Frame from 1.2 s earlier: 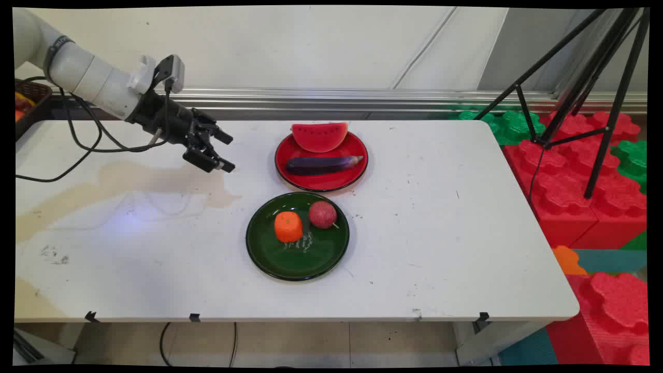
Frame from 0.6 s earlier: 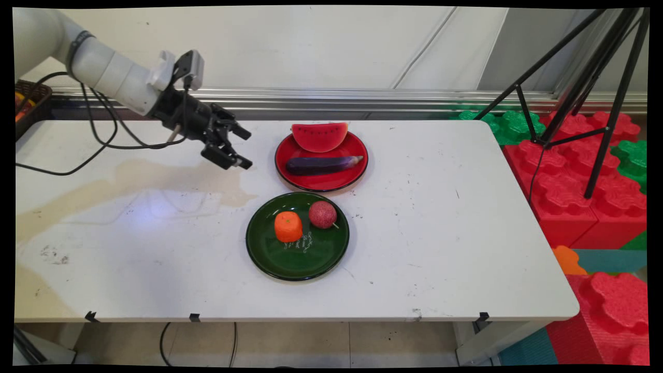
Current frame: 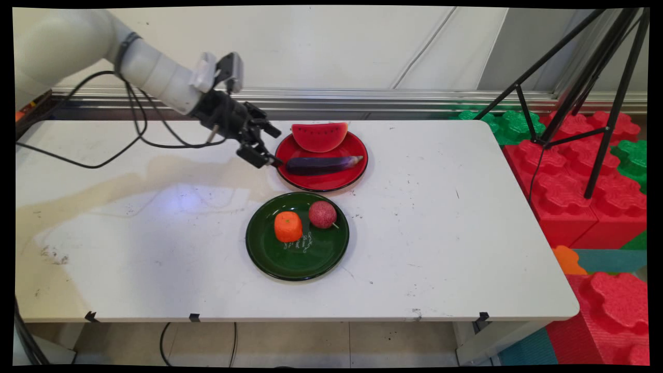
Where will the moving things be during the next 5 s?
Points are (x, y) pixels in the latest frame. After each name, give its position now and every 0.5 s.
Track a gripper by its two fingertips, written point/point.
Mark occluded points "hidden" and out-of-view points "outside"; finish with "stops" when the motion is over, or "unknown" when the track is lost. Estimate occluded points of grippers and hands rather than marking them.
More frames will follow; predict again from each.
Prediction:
purple eggplant: (322, 165) (322, 165) (322, 165) (322, 165) (323, 165) (322, 163) (319, 156) (317, 149) (299, 144) (276, 143) (250, 154)
black robot gripper: (281, 165)/(280, 134) (298, 167)/(300, 137) (303, 171)/(306, 143) (307, 176)/(309, 148) (309, 175)/(312, 154) (307, 169)/(312, 155) (302, 162)/(306, 148) (297, 155)/(301, 141) (278, 150)/(282, 137) (254, 149)/(258, 135) (231, 159)/(235, 143)

